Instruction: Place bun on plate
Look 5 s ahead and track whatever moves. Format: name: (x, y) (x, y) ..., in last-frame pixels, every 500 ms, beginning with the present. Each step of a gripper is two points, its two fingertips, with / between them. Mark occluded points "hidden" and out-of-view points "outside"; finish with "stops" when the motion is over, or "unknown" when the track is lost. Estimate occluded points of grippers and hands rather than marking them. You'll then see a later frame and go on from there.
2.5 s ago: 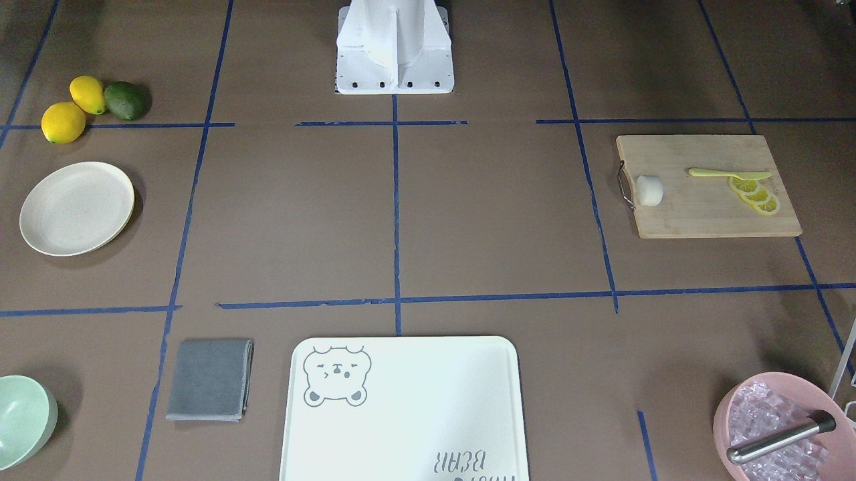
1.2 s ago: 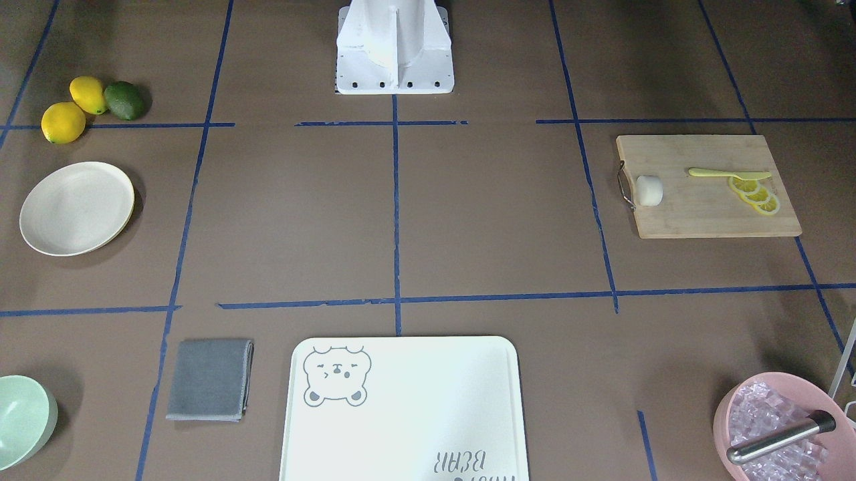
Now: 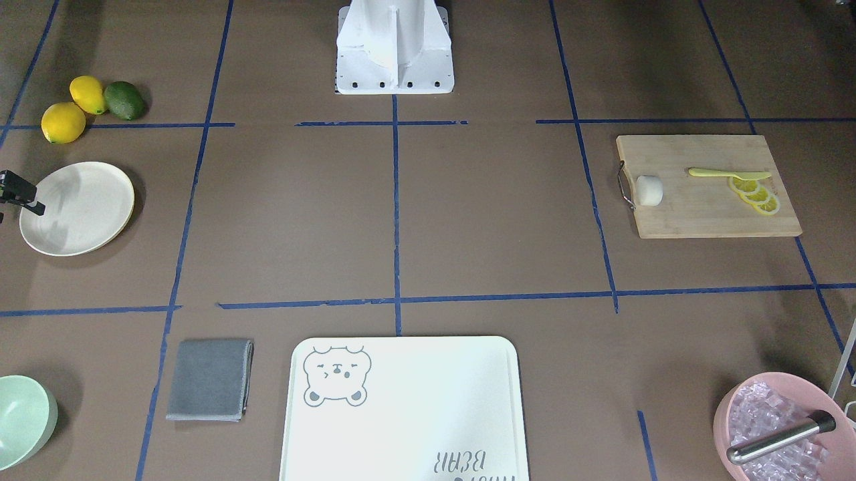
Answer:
white round plate: (76, 208) (87, 207) (98, 205) (149, 210) (237, 221) (323, 227) (386, 224) (392, 222) (398, 221) stops
robot's right gripper: (53, 207)/(15, 215) (50, 210)/(37, 213) (50, 211)/(48, 212) (83, 219)/(81, 219) (171, 241)/(170, 242) (279, 237)/(278, 238) (342, 223)/(340, 224) (361, 215)/(351, 217) (340, 228)/(299, 232) (209, 252)/(158, 260) (18, 225)/outside

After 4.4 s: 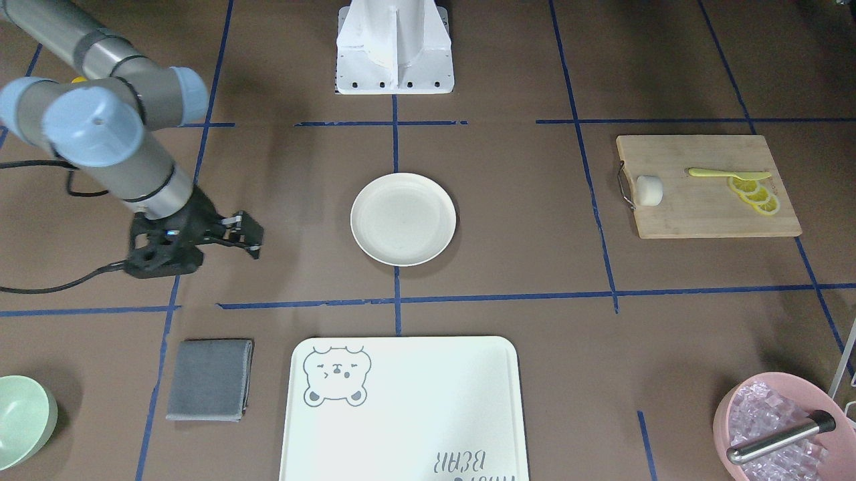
small white bun: (649, 190) (649, 190) (649, 190) (649, 190) (649, 190) (649, 190) (649, 190) (649, 190) (650, 191) (620, 191) (552, 192)
robot's left gripper: outside outside outside outside (836, 206)/(786, 192) (734, 203)/(689, 196) (684, 194)/(640, 191) (677, 195)/(635, 191) (664, 196)/(637, 194) (646, 196)/(635, 195) (588, 203)/(577, 203)
robot's right gripper: (237, 251)/(187, 258) (45, 233)/outside outside outside stops

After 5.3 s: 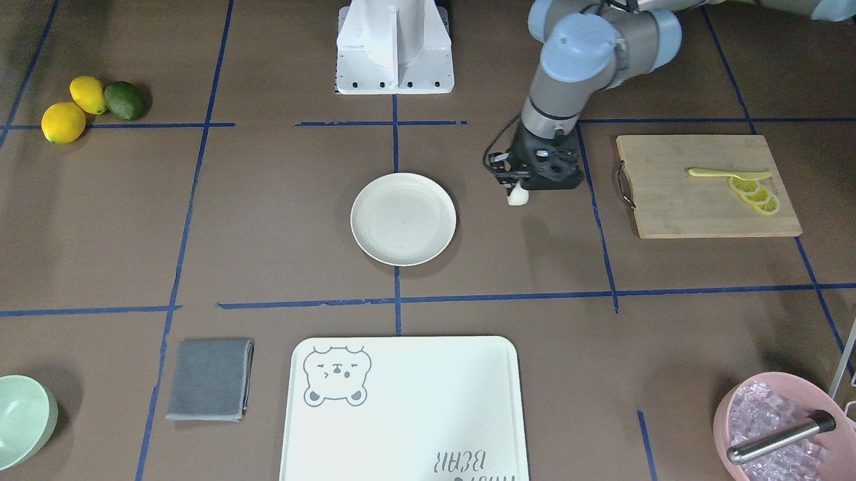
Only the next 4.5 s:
small white bun: (518, 192) (429, 195) (411, 204) (400, 215) stops
robot's left gripper: (525, 194)/(514, 195) (415, 198)/(403, 199) (408, 217)/(389, 220) (423, 211)/(378, 215) (490, 194)/(441, 193) (664, 187)/(611, 176) (836, 178)/(779, 166) outside/(817, 153) outside outside

